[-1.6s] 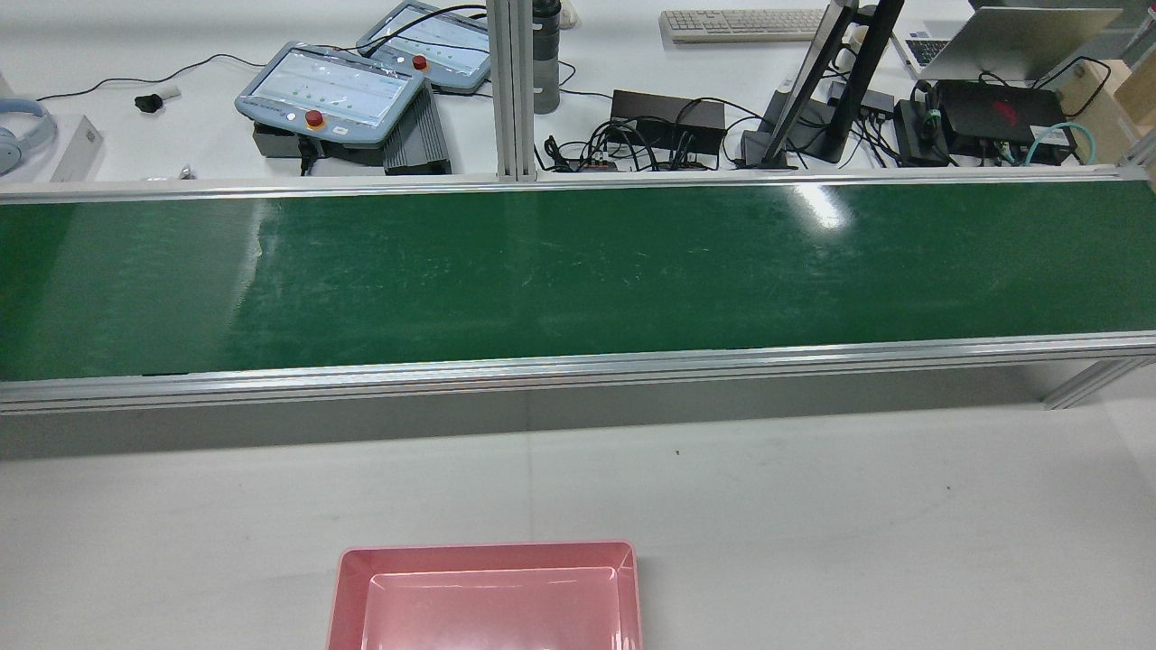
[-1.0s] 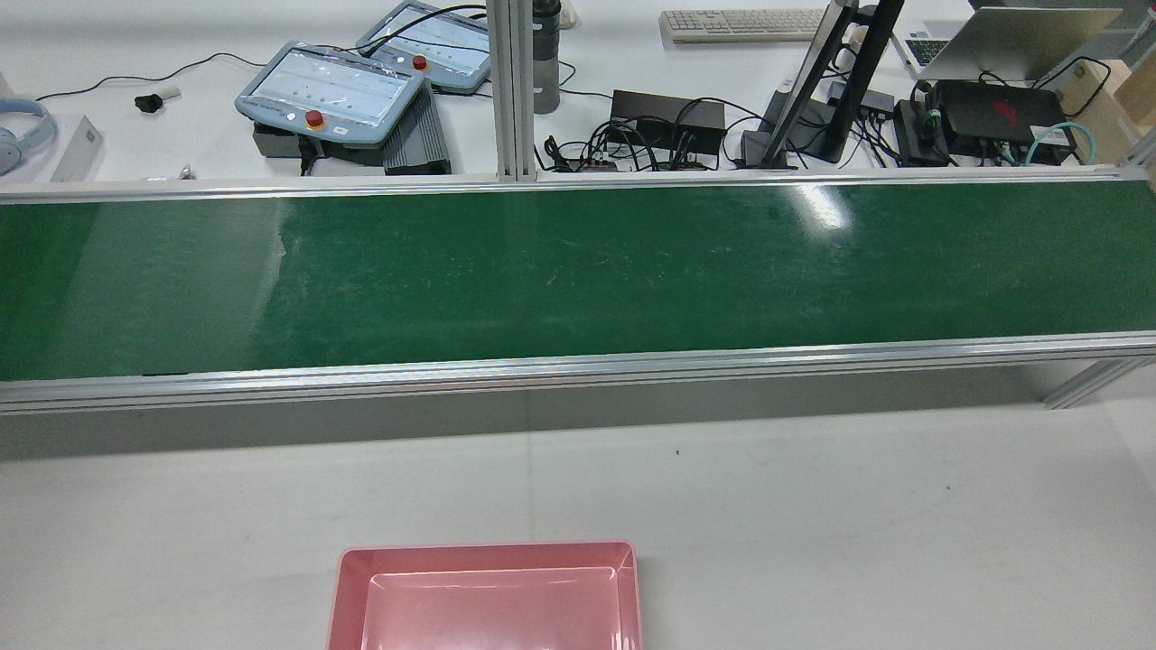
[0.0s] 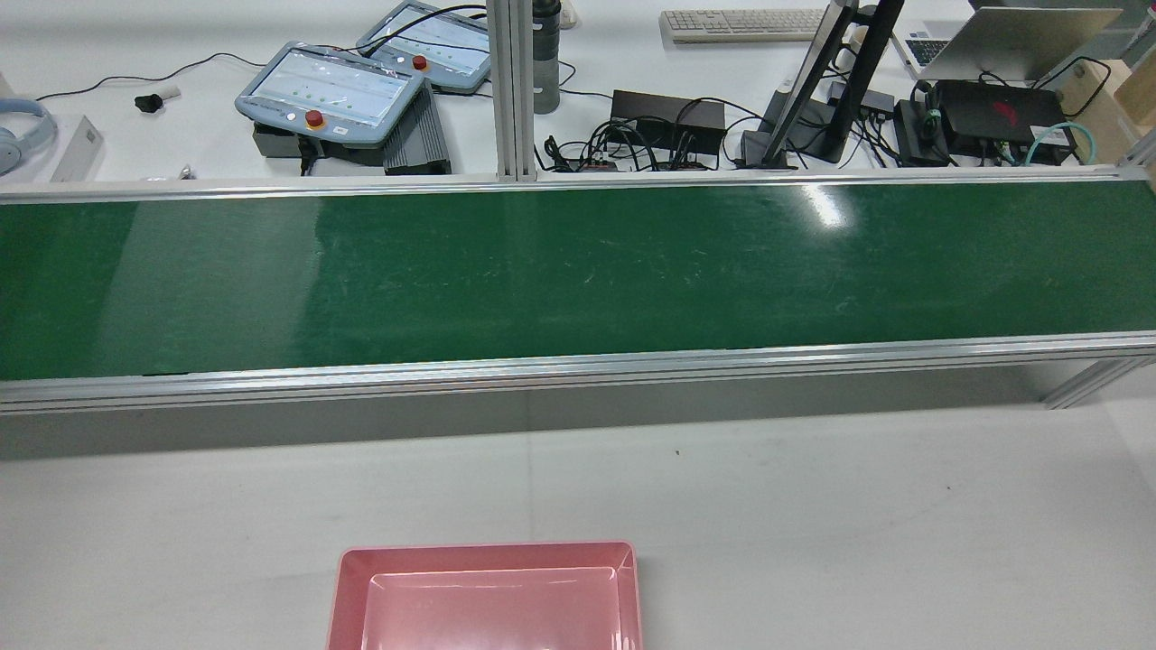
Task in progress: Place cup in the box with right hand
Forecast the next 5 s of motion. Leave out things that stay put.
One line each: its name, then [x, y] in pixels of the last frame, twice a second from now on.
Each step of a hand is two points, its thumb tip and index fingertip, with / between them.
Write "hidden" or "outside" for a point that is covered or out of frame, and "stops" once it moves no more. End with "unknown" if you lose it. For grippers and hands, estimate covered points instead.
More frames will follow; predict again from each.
five-fingered robot hand: outside outside outside outside outside outside outside outside outside [1109, 78]/[1109, 2] [1073, 97]/[1063, 3]

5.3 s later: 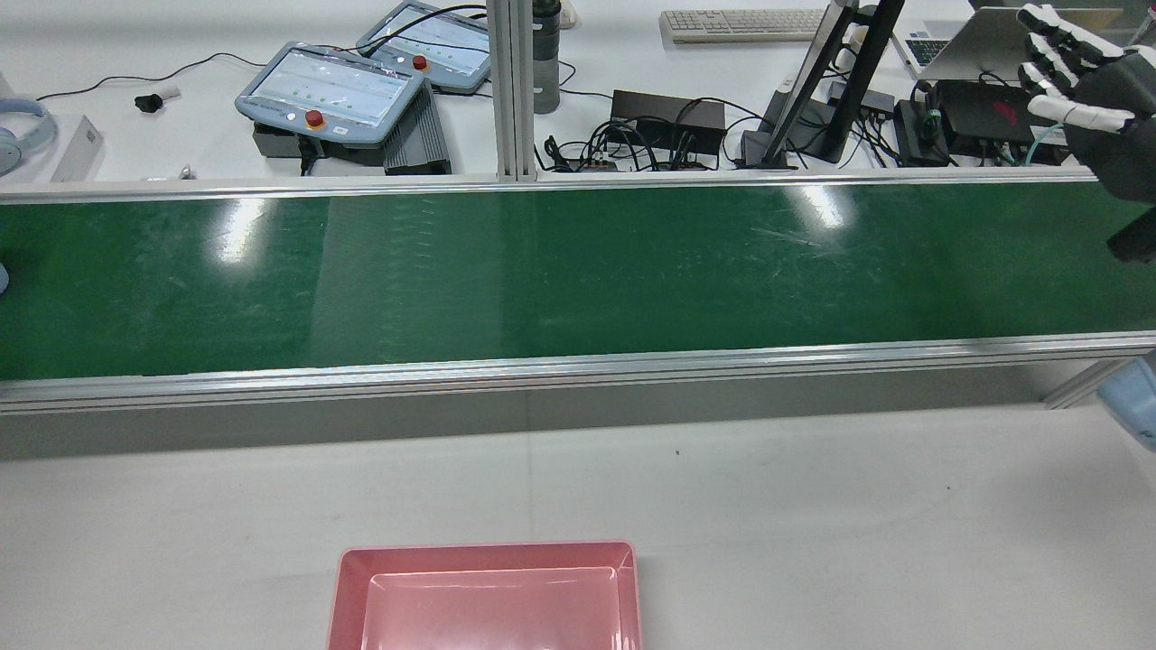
light blue plastic cup: [2, 276] [7, 269] [15, 260] [24, 253] [35, 249] [53, 247] [72, 247] [93, 246] [115, 246] [138, 246] [160, 245]
five-fingered robot hand: [1031, 105]/[1022, 11] [924, 170]/[904, 65] [897, 195]/[874, 88] [887, 185]/[868, 81] [898, 173]/[885, 70] [901, 175]/[886, 71] [900, 175]/[883, 72] [902, 176]/[882, 74] [902, 173]/[880, 70] [900, 165]/[878, 62] [893, 160]/[875, 58]

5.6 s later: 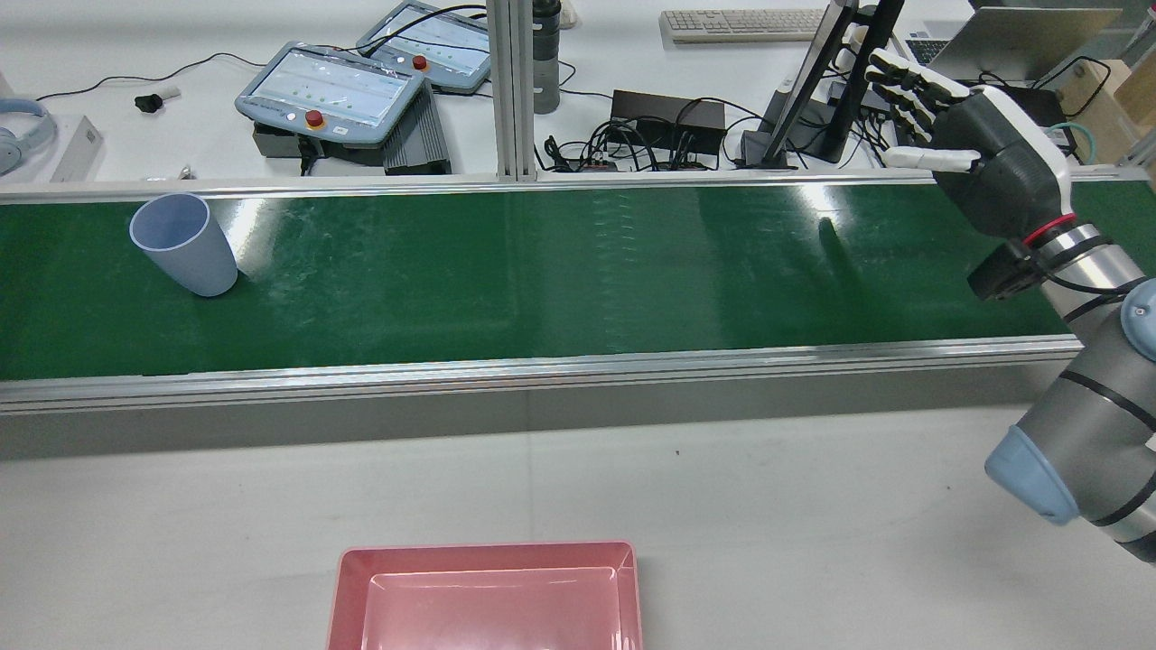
light blue plastic cup: [184, 244] [206, 243] [228, 242] [249, 242] [272, 240] [292, 240] [312, 240] [334, 238] [356, 238] [377, 238] [398, 237]
five-fingered robot hand: [885, 155]/[871, 54] [878, 157]/[864, 56] [870, 159]/[858, 57] [863, 162]/[851, 61] [853, 172]/[839, 71] [836, 183]/[821, 76] [828, 184]/[812, 82] [808, 185]/[795, 87] [793, 189]/[782, 92] [782, 195]/[773, 97] [774, 200]/[766, 102]

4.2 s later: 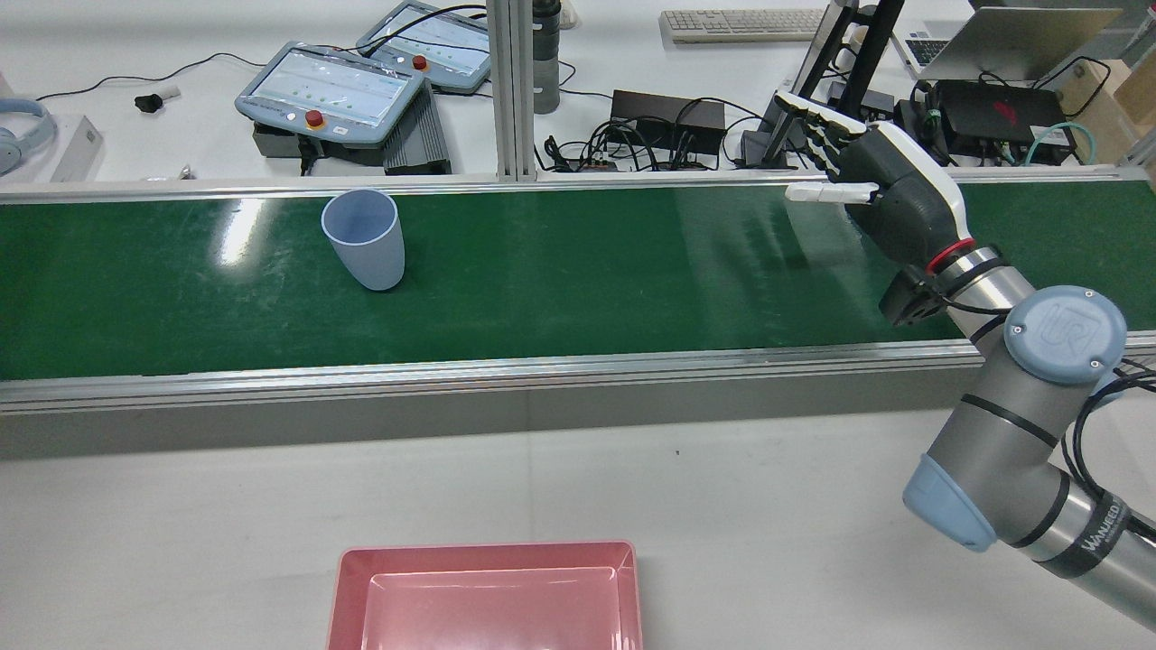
light blue plastic cup: [365, 238] [385, 238] [406, 237] [426, 237] [447, 236] [468, 235] [488, 234] [509, 233] [529, 233] [550, 232] [570, 231]
five-fingered robot hand: [788, 191]/[777, 94] [779, 197]/[770, 99] [770, 202]/[763, 105] [762, 207]/[758, 110] [754, 214]/[750, 118] [747, 222]/[742, 126] [744, 220]/[741, 122] [741, 217]/[740, 119] [734, 224]/[734, 125] [728, 233]/[728, 132] [718, 238]/[720, 135]

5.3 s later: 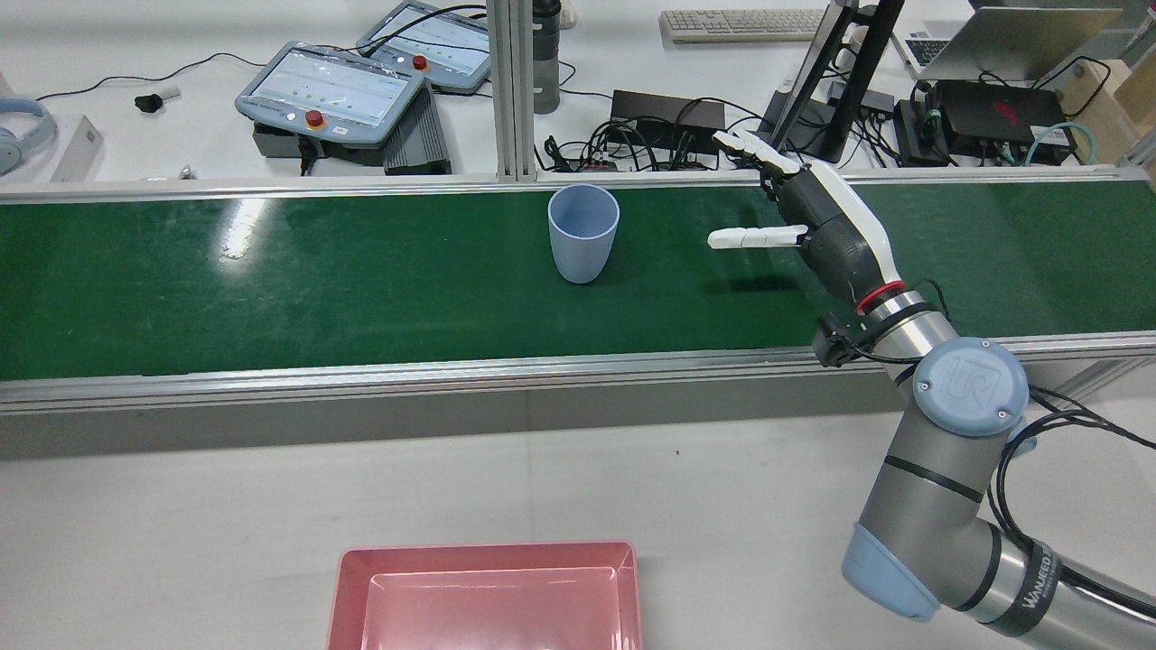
light blue plastic cup: [582, 231] [602, 231] [620, 229] [642, 229] [661, 229] [676, 227] [682, 221] [670, 218] [667, 209] [643, 208] [559, 378]
five-fingered robot hand: [710, 240]/[713, 135] [690, 249]/[694, 139] [682, 253]/[686, 143] [665, 264]/[668, 154] [660, 278]/[662, 167] [656, 271]/[656, 167] [651, 254]/[647, 171] [644, 254]/[624, 186] [635, 244]/[615, 188] [605, 249]/[579, 177] [536, 429]/[485, 347]

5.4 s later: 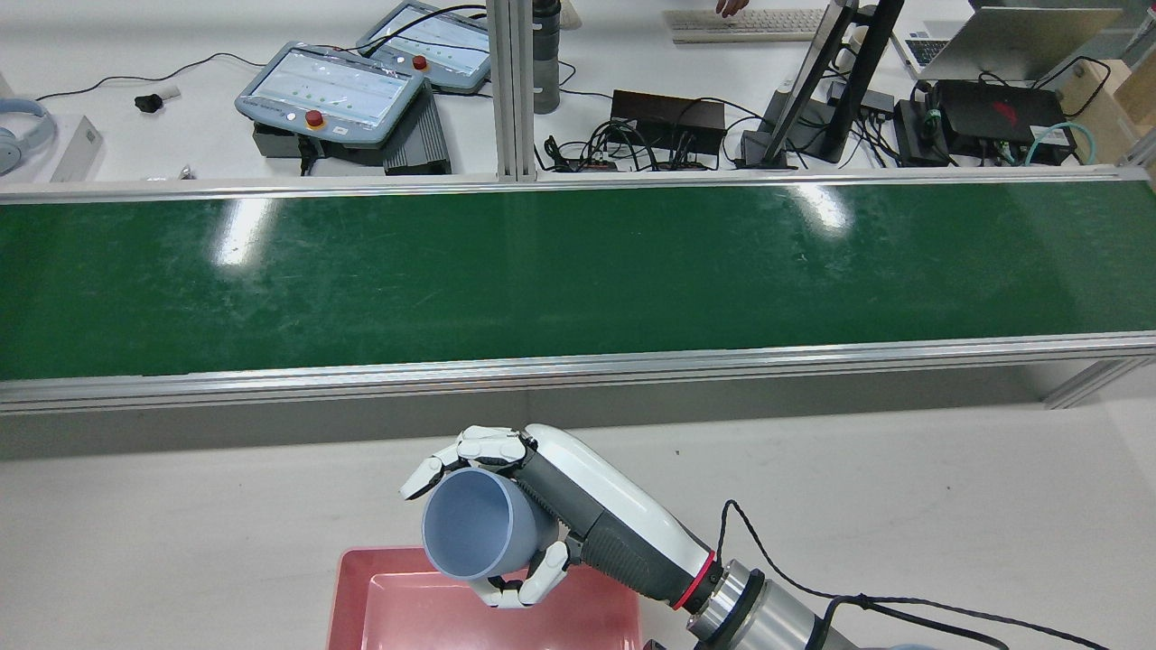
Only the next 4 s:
light blue plastic cup: [486, 525] [496, 533] [508, 573] [448, 606] [410, 608] stops
five-fingered robot hand: [477, 585]/[405, 493] [473, 599]/[416, 473] [485, 630]/[422, 465] [522, 598]/[455, 409] [626, 398]/[597, 237] [788, 231]/[796, 120] [887, 203]/[904, 108] [939, 192]/[957, 94] [986, 182]/[1004, 81]

